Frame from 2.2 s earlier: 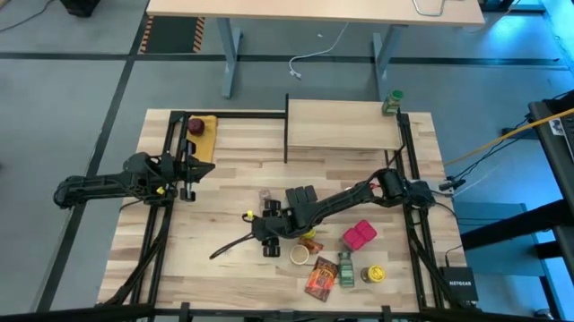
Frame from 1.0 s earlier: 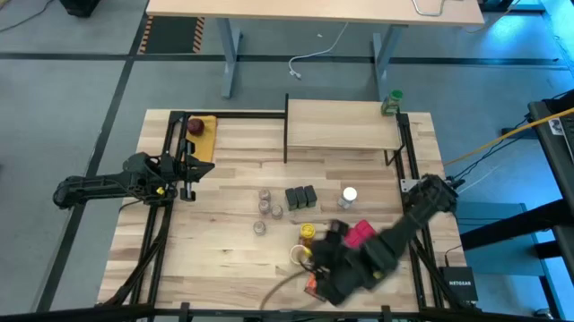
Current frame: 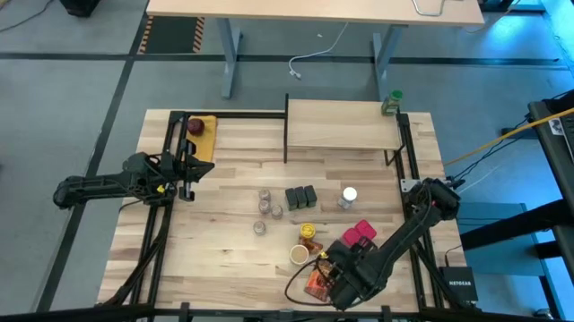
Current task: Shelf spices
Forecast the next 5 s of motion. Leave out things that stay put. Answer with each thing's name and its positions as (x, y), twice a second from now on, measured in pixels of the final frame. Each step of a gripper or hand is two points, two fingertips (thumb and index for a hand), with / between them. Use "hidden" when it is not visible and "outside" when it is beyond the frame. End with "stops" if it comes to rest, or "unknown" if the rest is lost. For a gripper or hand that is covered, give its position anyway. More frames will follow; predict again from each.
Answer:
green-capped spice bottle: hidden hidden hidden hidden hidden hidden (319, 264) (310, 261) (302, 253) (296, 242) (288, 233)
robot's left gripper: (215, 165)/(215, 166) (216, 165)/(216, 166) (216, 165)/(216, 166) (216, 165)/(216, 166) (216, 165)/(216, 166) (216, 165)/(216, 166) (213, 170)/(213, 171) (223, 186)/(223, 186) (263, 221)/(262, 222) (284, 224)/(278, 237) (287, 218)/(281, 232)
robot's right gripper: (337, 268)/(349, 255) (339, 270)/(352, 258) (339, 270)/(352, 260) (337, 271)/(349, 262) (336, 267)/(345, 259) (328, 266)/(336, 256) (309, 267)/(316, 254) (297, 265)/(303, 252) (291, 250)/(298, 237) (288, 239)/(295, 227) (280, 230)/(287, 218)

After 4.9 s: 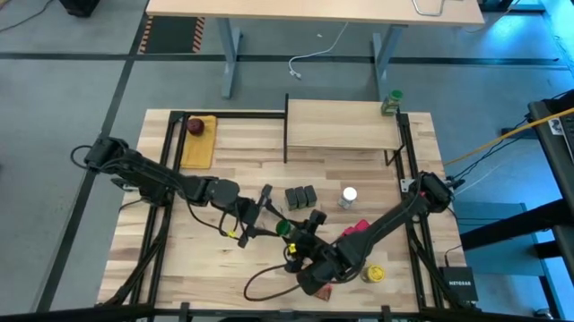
green-capped spice bottle: (289, 233) (286, 232) (283, 230) (281, 228) (266, 235) (260, 244) (262, 247) (263, 245) (264, 246) (265, 244) (265, 241)
robot's left gripper: (288, 219)/(282, 233) (286, 219)/(279, 234) (287, 218)/(279, 234) (285, 221)/(279, 233) (274, 219)/(268, 231) (266, 241)/(260, 252) (274, 241)/(267, 255) (272, 240)/(264, 254) (262, 236)/(258, 252) (261, 230)/(259, 246) (261, 217)/(262, 233)
robot's right gripper: (281, 231)/(288, 219) (279, 229)/(286, 217) (276, 229)/(283, 217) (275, 229)/(281, 216) (275, 238)/(284, 216) (281, 235)/(290, 213) (282, 240)/(290, 218) (277, 245)/(285, 222) (281, 239)/(287, 218) (273, 238)/(277, 217) (271, 244)/(276, 222)

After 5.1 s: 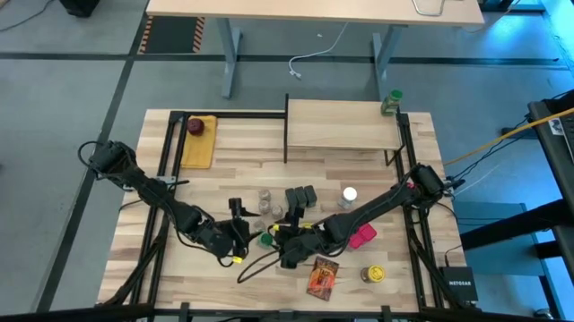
green-capped spice bottle: (265, 241) (265, 241) (265, 240) (265, 240) (268, 237) (270, 234) (305, 196) (362, 149) hidden hidden hidden
robot's left gripper: (261, 217)/(262, 232) (259, 218)/(259, 233) (258, 217)/(259, 232) (258, 217)/(259, 232) (257, 216)/(258, 231) (255, 216)/(255, 232) (248, 204)/(249, 221) (250, 195)/(253, 211) stops
robot's right gripper: (272, 244)/(276, 222) (267, 251)/(271, 229) (259, 249)/(264, 228) (259, 249)/(263, 230) (259, 245)/(262, 232) (263, 243)/(265, 229) (293, 201)/(299, 187) (354, 147)/(367, 138) (373, 129)/(387, 126) (376, 123)/(389, 121) (370, 121)/(384, 119)

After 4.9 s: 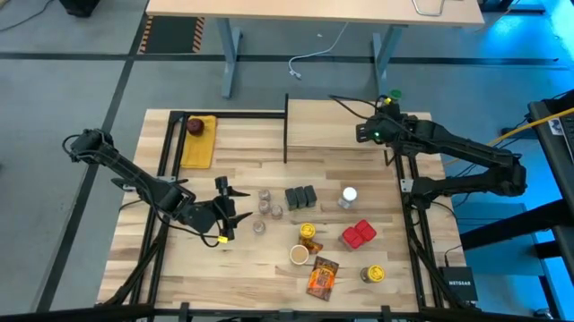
robot's right gripper: (370, 121)/(384, 119) (370, 120)/(386, 117) (366, 127)/(382, 122) (355, 145)/(369, 139) (349, 140)/(364, 133) (356, 139)/(370, 132) (351, 135)/(366, 128) (363, 142)/(377, 135) (352, 136)/(366, 130) (366, 136)/(380, 129) (365, 130)/(381, 125)

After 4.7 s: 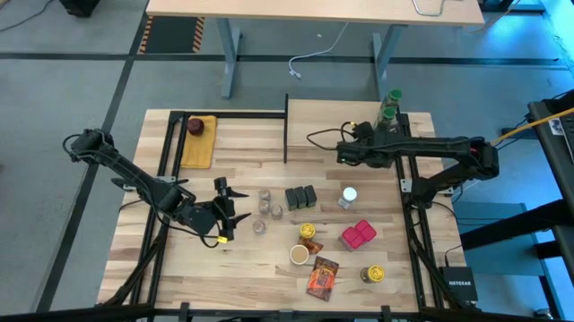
human hand: outside outside outside outside outside outside outside outside outside (24, 94)/(28, 104) (54, 74)/(55, 83)
robot's right gripper: (364, 139)/(378, 132) (367, 123)/(384, 119) (360, 124)/(375, 120) (366, 124)/(381, 119) (368, 121)/(383, 117) (367, 132)/(382, 127) (374, 134)/(389, 129) (376, 131)/(391, 126) (374, 128)/(389, 124) stops

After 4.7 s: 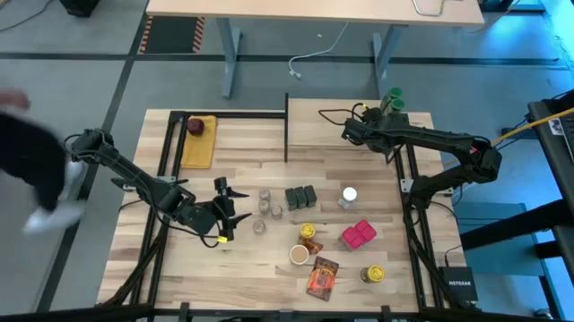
human hand: (24, 94)/(28, 104) (74, 61)/(74, 70) (123, 28)/(119, 36) (143, 38)/(137, 47) (143, 36)/(138, 43) outside outside outside outside outside outside
robot's left gripper: (250, 197)/(252, 213) (250, 197)/(252, 213) (247, 196)/(250, 212) (254, 181)/(257, 198) (256, 168)/(259, 185) (246, 177)/(248, 194) stops
robot's right gripper: (374, 125)/(389, 121) (378, 128)/(392, 123) (370, 129)/(386, 124) (354, 146)/(369, 138) (346, 161)/(360, 151) (331, 197)/(341, 183) (324, 198)/(333, 184) (323, 214)/(329, 198) (358, 230)/(367, 218) (361, 234)/(371, 222) (359, 238)/(368, 226)

